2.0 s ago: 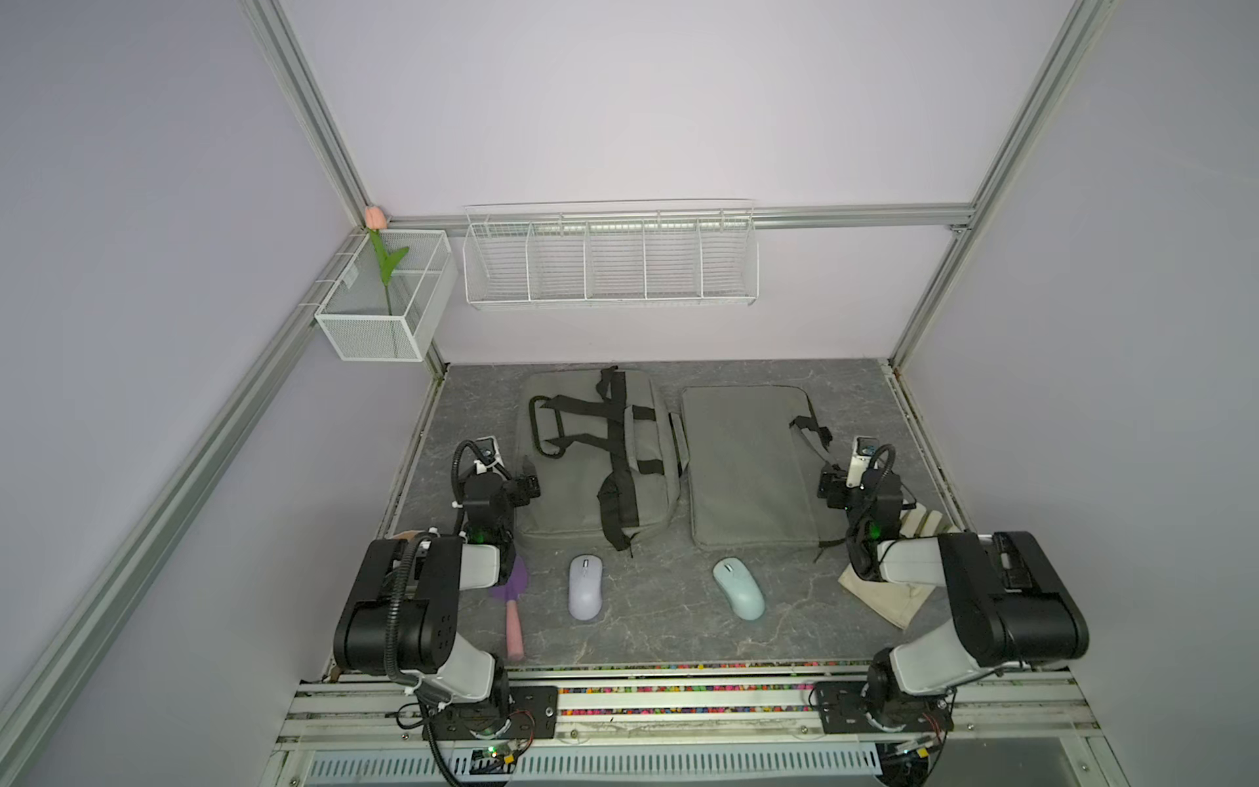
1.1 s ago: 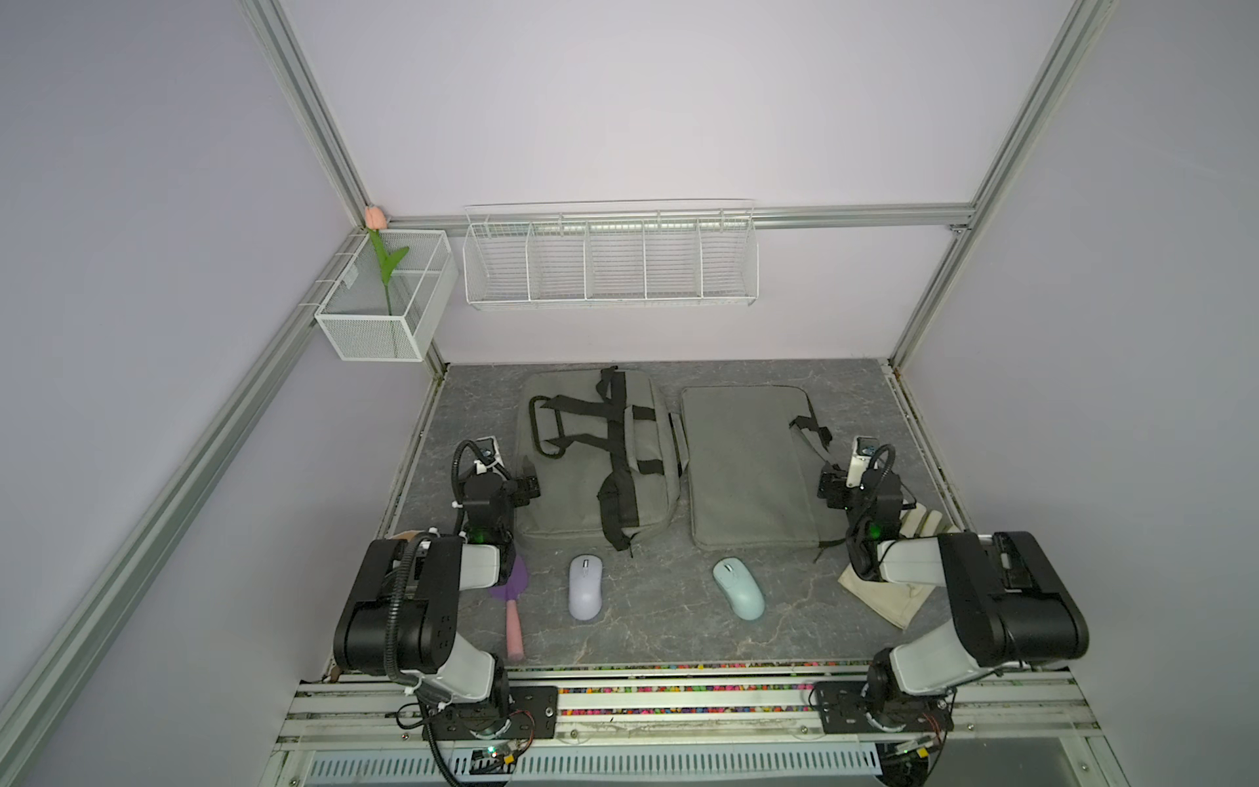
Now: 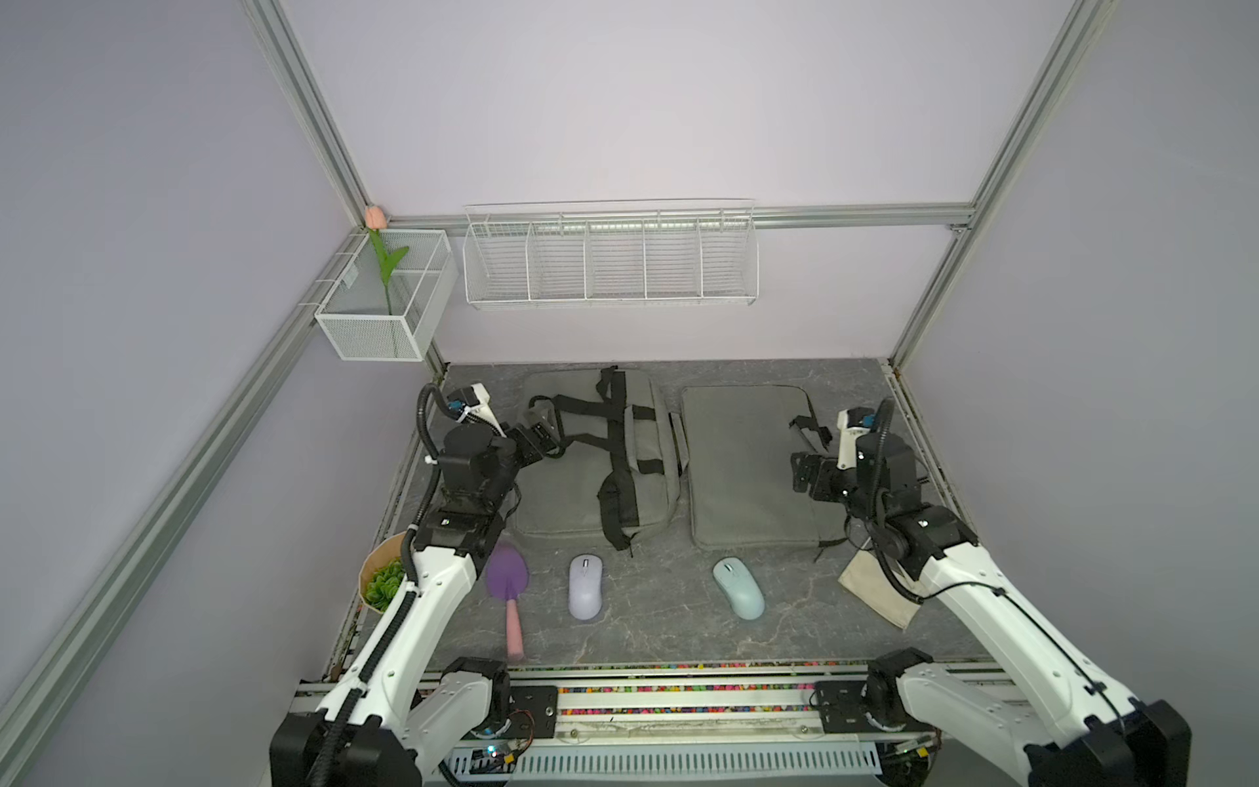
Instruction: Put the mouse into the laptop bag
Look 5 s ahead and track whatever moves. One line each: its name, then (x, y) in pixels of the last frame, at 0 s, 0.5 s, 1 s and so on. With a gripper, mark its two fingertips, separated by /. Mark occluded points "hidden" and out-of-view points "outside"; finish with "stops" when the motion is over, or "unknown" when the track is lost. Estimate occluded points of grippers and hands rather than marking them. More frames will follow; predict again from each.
grey laptop bag with black straps and handles: (594, 454) (594, 454) (594, 454) (594, 454) (594, 454) (595, 454) (597, 453) (598, 452) (591, 449) (564, 445) (576, 447)
robot's left gripper: (506, 427)/(545, 407) (603, 419)/(634, 414) (682, 460)/(688, 460) (712, 463)/(713, 463) (723, 441)/(723, 441) (711, 441)/(714, 442) (664, 483)/(691, 485) (682, 489)/(708, 490) (664, 491)/(688, 490) (634, 486)/(659, 483) (669, 469)/(697, 469)
robot's right gripper: (797, 453)/(844, 459) (783, 493)/(807, 494) (831, 503)/(834, 504) (826, 488)/(827, 489) (821, 490)/(823, 491) (820, 487)/(822, 488) (810, 459)/(838, 473) (815, 461)/(842, 477) (809, 467)/(834, 483) stops

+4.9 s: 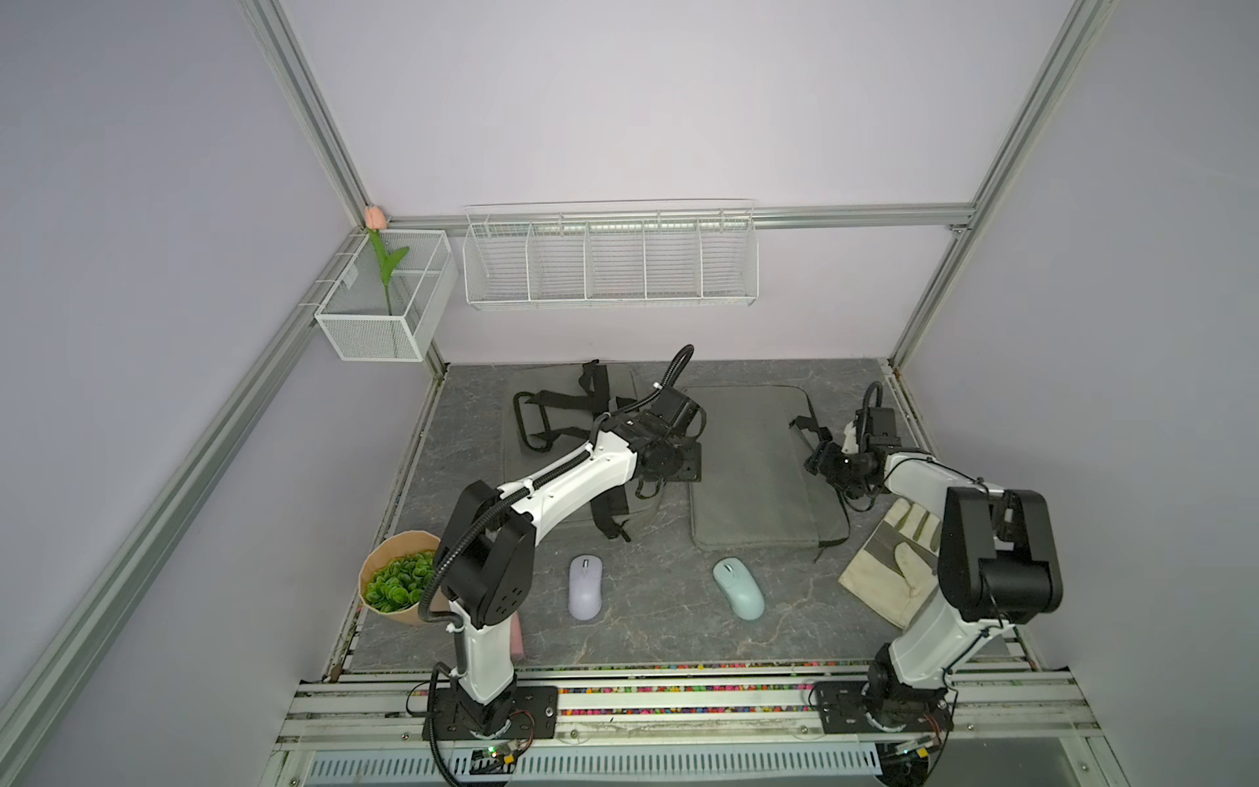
plain grey zippered laptop bag: (759, 466) (761, 463) (752, 451) (746, 445) (746, 445) (746, 445) (746, 445) (748, 444) (752, 443) stops
robot's left gripper: (670, 470)/(699, 469) (683, 494)/(710, 493) (696, 444)/(716, 441) (683, 422)/(702, 419) (704, 432)/(714, 431) (716, 482)/(724, 481) (715, 479)/(722, 478) (706, 471)/(713, 469) stops
robot's right gripper: (806, 464)/(831, 480) (806, 464)/(832, 480) (799, 469)/(817, 480) (779, 471)/(804, 482) (772, 515)/(784, 515) (759, 540)/(773, 537) (749, 537)/(761, 534) (752, 535)/(758, 534) (753, 536)/(756, 536) (753, 539)/(759, 539) (752, 558)/(772, 556)

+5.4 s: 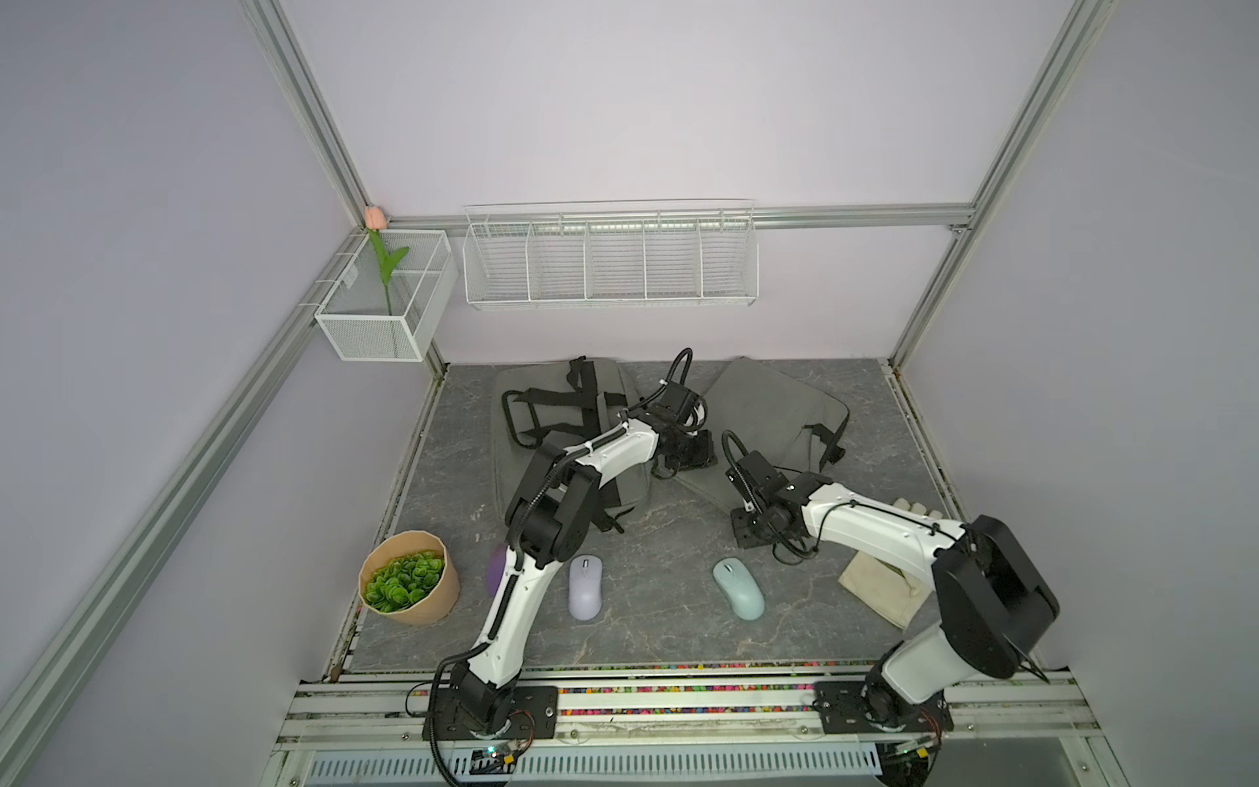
robot's right gripper: (743, 534)/(759, 531) (752, 540)/(762, 537) (758, 529)/(768, 526) (752, 529)/(760, 526) (747, 529)/(755, 526) (743, 541)/(756, 538) (740, 538)/(751, 534) (739, 529)/(741, 528) (732, 526)/(733, 526) (740, 534)/(741, 533) (763, 540)/(764, 540)

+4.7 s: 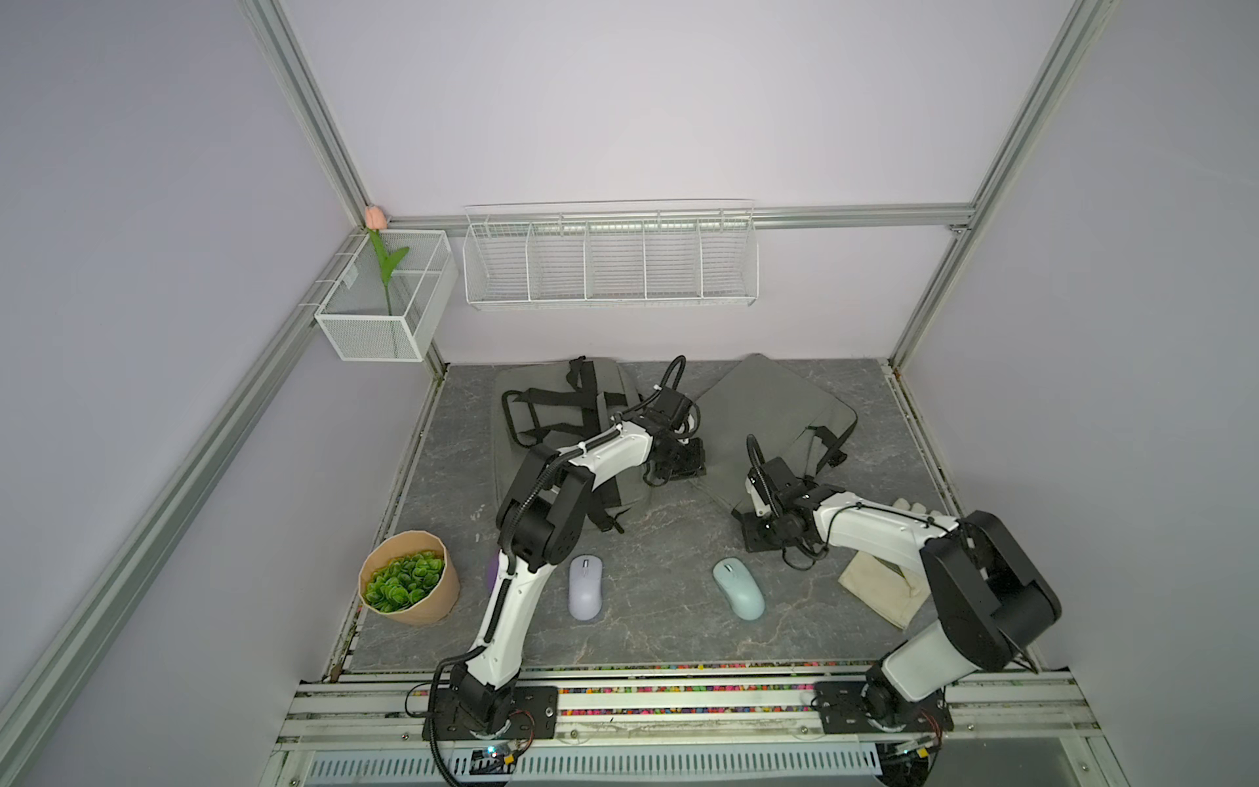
robot's left gripper: (699, 474)/(704, 473) (699, 474)/(704, 473) (711, 451)/(716, 450) (696, 457)/(702, 456) (708, 483)/(714, 483) (702, 485)/(706, 484) (704, 483)/(709, 482) (704, 458)/(707, 457) (711, 463)/(716, 463) stops
robot's right gripper: (751, 538)/(753, 538) (772, 539)/(773, 539) (749, 538)/(750, 538) (736, 542)/(737, 542) (734, 540)/(735, 540) (766, 536)/(767, 536) (798, 521)/(799, 521) (786, 533)/(788, 533) (769, 534)/(788, 536) (762, 520)/(779, 521) (775, 518)/(777, 518)

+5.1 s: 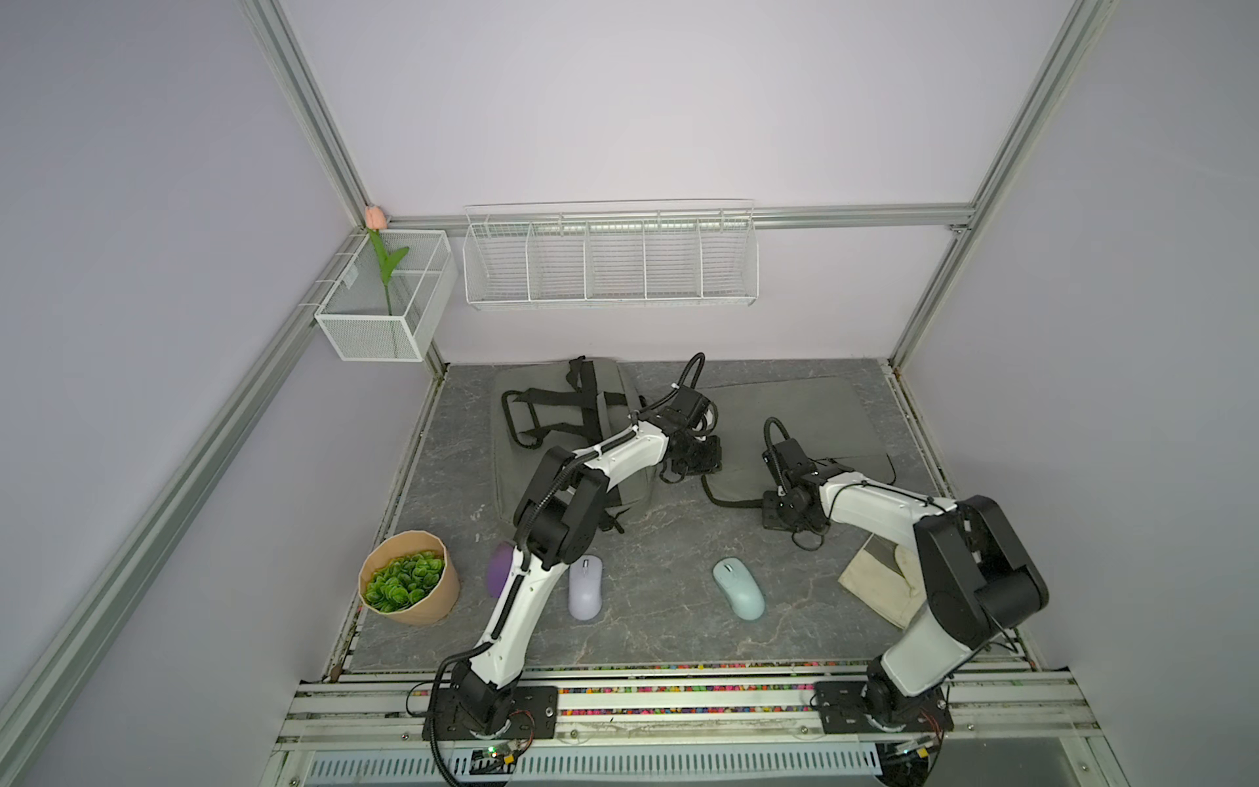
robot's left gripper: (715, 470)/(720, 469) (714, 470)/(718, 469) (714, 470)/(718, 469) (714, 470)/(717, 469) (714, 469)/(717, 469) (714, 470)/(717, 469) (715, 469)/(718, 469) (702, 473)/(707, 472) (683, 456)/(689, 455) (687, 463)/(694, 462) (688, 465)/(695, 464)
robot's right gripper: (780, 519)/(782, 520) (823, 507)/(824, 508) (854, 511)/(855, 512) (882, 502)/(883, 503) (895, 485)/(896, 486) (908, 478)/(909, 479) (863, 470)/(882, 480) (777, 482)/(801, 487) (747, 504)/(779, 511) (766, 500)/(796, 512) (774, 494)/(776, 495)

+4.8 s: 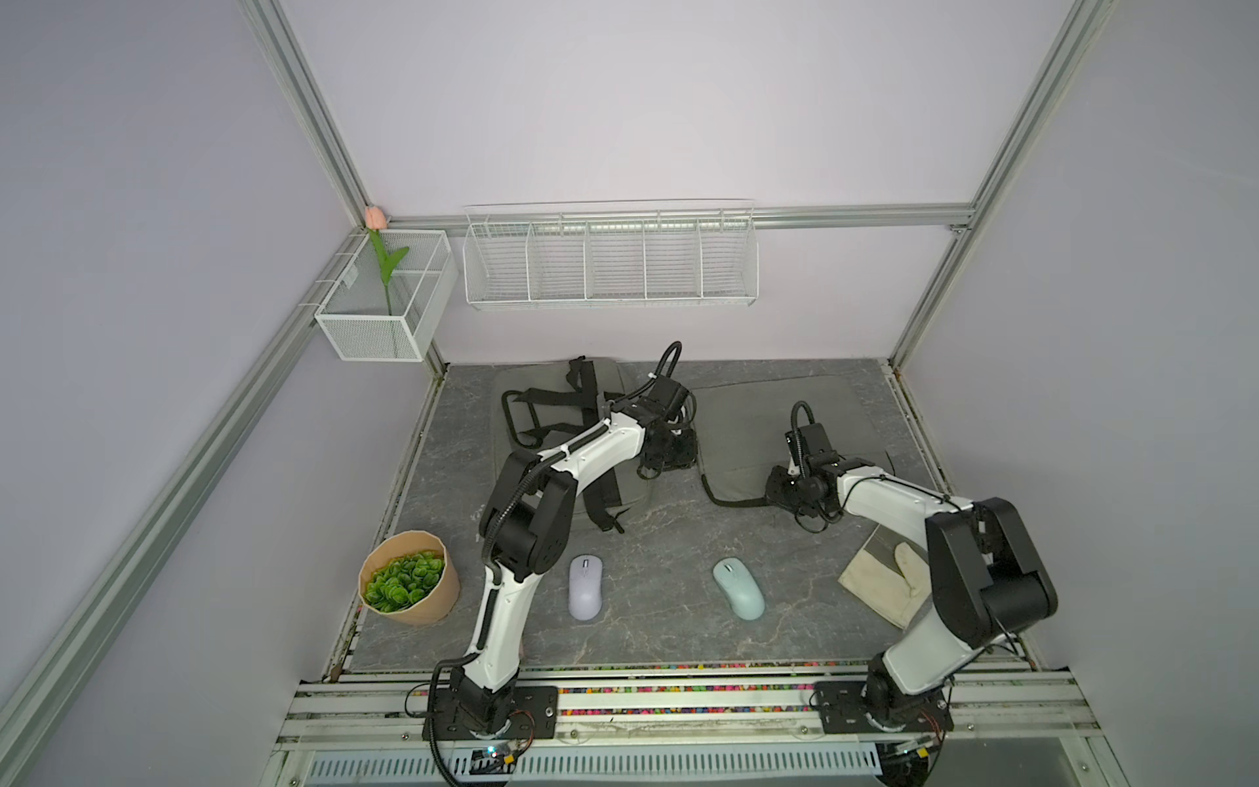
robot's left gripper: (687, 464)/(694, 463) (690, 473)/(706, 472) (698, 461)/(743, 474) (724, 458)/(756, 480) (738, 456)/(767, 481) (749, 460)/(751, 462) (755, 468)/(756, 468) (753, 460)/(753, 461) stops
robot's right gripper: (767, 494)/(780, 500) (787, 471)/(788, 471) (798, 449)/(799, 450) (796, 443)/(797, 443) (799, 441)/(800, 441) (801, 439)/(802, 440) (793, 448)/(815, 459) (784, 520)/(824, 526) (743, 575)/(785, 559) (719, 587)/(763, 565) (725, 600)/(759, 584)

